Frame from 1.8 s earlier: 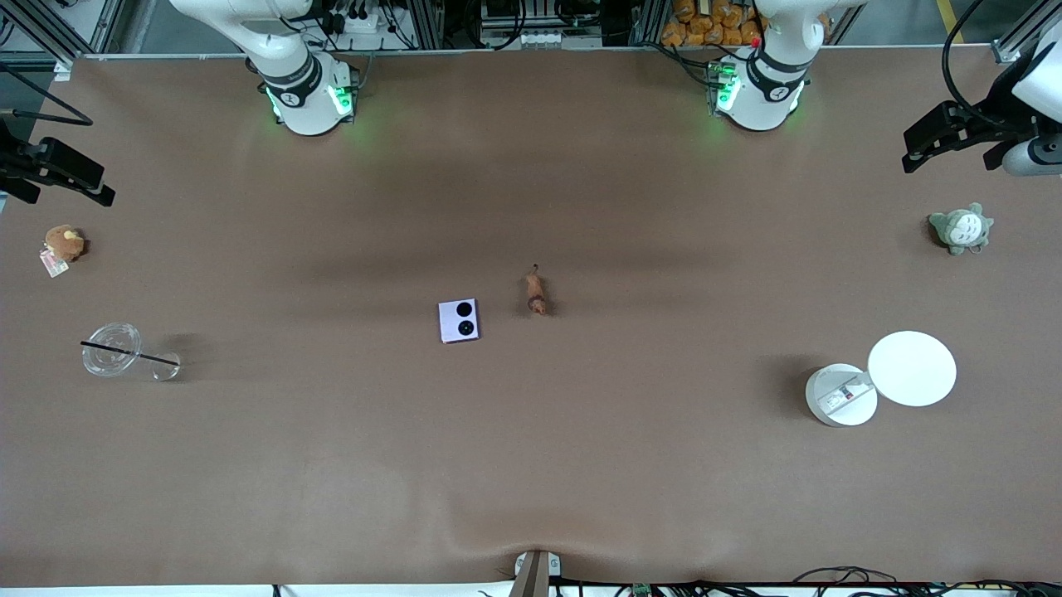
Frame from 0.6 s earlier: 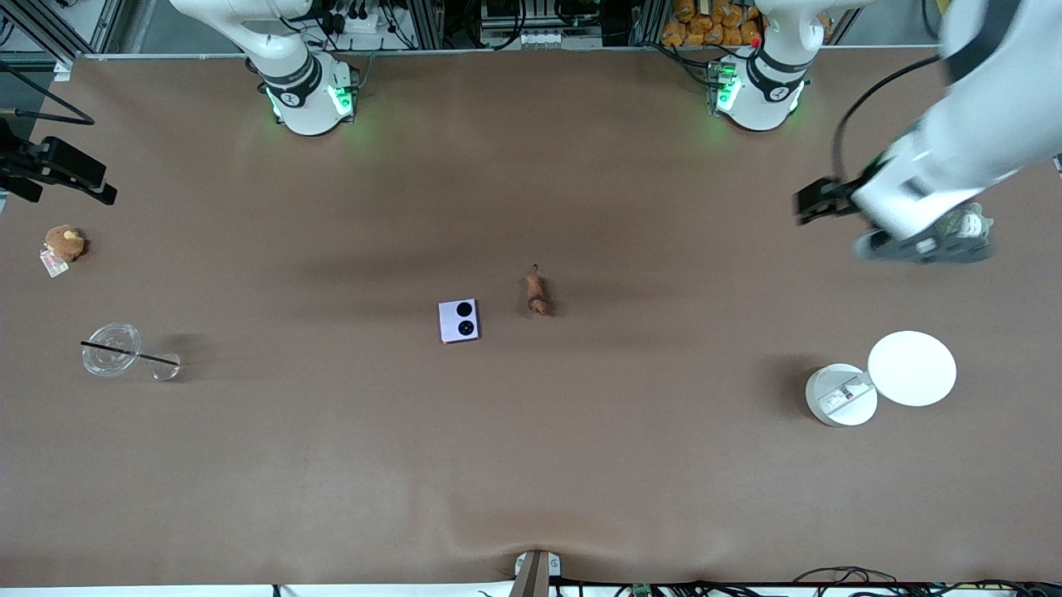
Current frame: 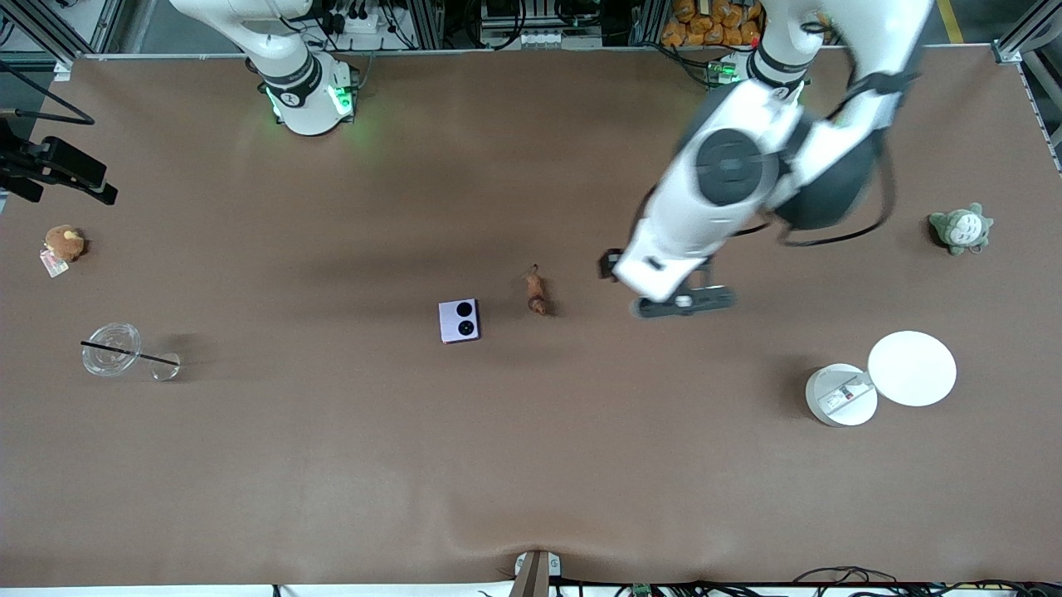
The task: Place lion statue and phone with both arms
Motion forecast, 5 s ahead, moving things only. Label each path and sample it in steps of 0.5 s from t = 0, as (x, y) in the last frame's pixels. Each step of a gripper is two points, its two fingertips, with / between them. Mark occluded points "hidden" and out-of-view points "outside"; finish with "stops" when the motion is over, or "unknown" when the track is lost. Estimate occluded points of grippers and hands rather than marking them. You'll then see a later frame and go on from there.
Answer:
robot's left gripper: (614, 278)/(669, 271) (526, 305)/(575, 304) (509, 309)/(553, 307) (518, 310)/(550, 308) (526, 311)/(543, 309) (558, 330)/(575, 329) (631, 364)/(650, 368) (693, 386)/(711, 393) (733, 406)/(751, 415) (742, 404)/(759, 412) (763, 402)/(780, 410)
robot's right gripper: (45, 197)/(113, 199) (47, 197)/(115, 198) (47, 197)/(115, 198) (46, 197)/(114, 199) (109, 205)/(175, 201) (171, 216)/(236, 205) (315, 268)/(369, 252) (399, 299)/(448, 290) (438, 325)/(480, 316) stops

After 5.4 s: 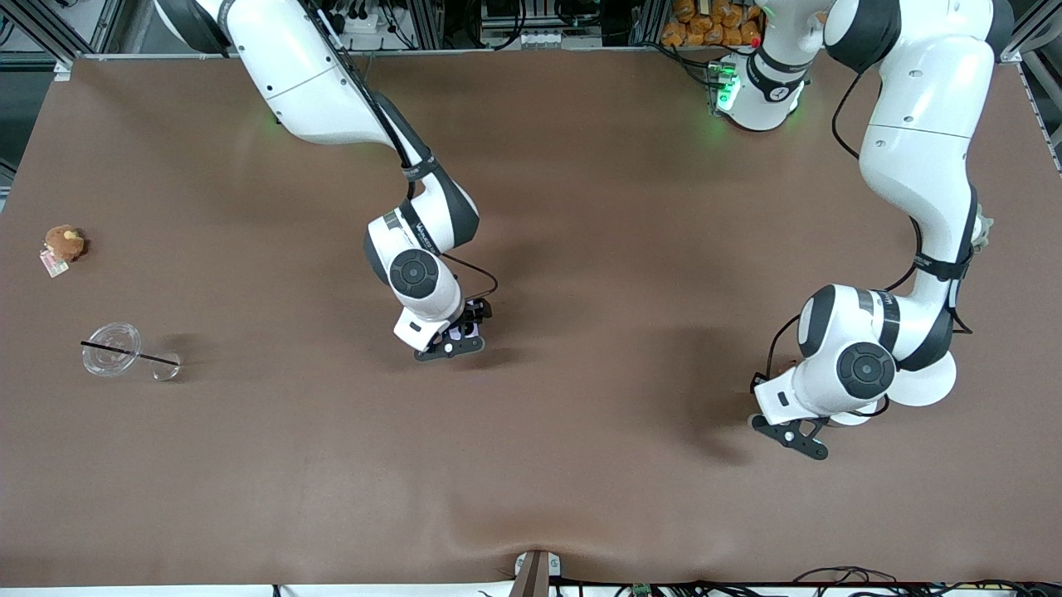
lavender flip phone: (458, 320) (457, 321) (440, 327) (358, 348) (257, 363) (231, 366) stops
robot's left gripper: (761, 400)/(785, 411) (764, 387)/(812, 409) (765, 362)/(819, 379) (761, 311)/(821, 324) (791, 286)/(856, 296) (852, 250)/(925, 255) (894, 231)/(967, 232) (908, 199)/(982, 199) (896, 169)/(968, 168) (916, 178)/(987, 174) (915, 178)/(986, 175)
robot's right gripper: (436, 327)/(478, 319) (438, 326)/(476, 318) (427, 330)/(463, 324) (337, 351)/(377, 352) (234, 362)/(271, 369) (216, 364)/(251, 370) (214, 363)/(249, 366) (207, 359)/(244, 362) (204, 366)/(245, 368) (167, 361)/(215, 360) (111, 333)/(169, 333)

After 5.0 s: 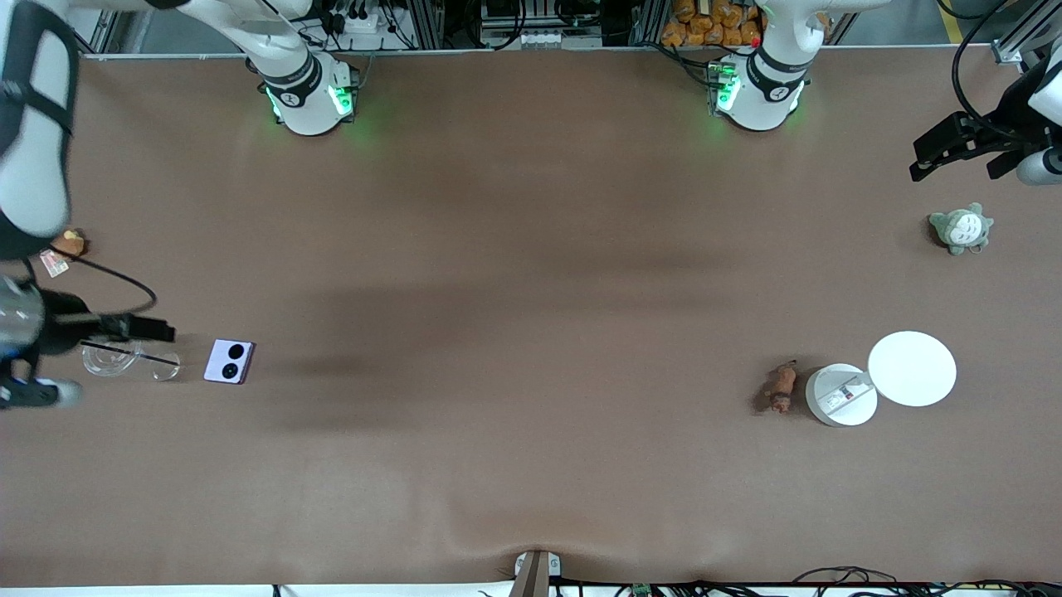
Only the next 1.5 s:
robot's left gripper: (915, 179)/(986, 175) (906, 179)/(976, 176) (900, 181)/(968, 175) (891, 181)/(958, 172)
robot's right gripper: (112, 334)/(171, 334) (46, 253)/(112, 254) (51, 181)/(117, 183) (71, 189)/(136, 189)

